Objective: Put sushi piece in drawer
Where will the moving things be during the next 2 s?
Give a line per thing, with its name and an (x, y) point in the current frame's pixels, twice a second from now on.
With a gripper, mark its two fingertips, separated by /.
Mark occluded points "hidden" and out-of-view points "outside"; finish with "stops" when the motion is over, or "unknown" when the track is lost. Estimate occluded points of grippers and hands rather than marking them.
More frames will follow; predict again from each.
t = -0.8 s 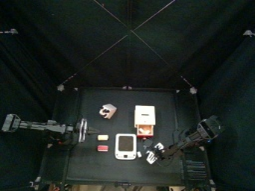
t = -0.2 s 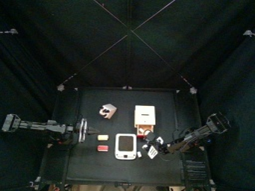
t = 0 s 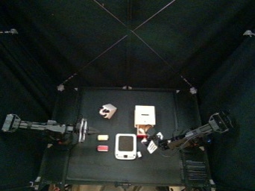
white sushi piece: (144, 141) (145, 133) (147, 131) (147, 130) (146, 129)
right gripper: (142, 143)/(145, 139) (143, 133)/(146, 130) (144, 132)/(147, 129) stops

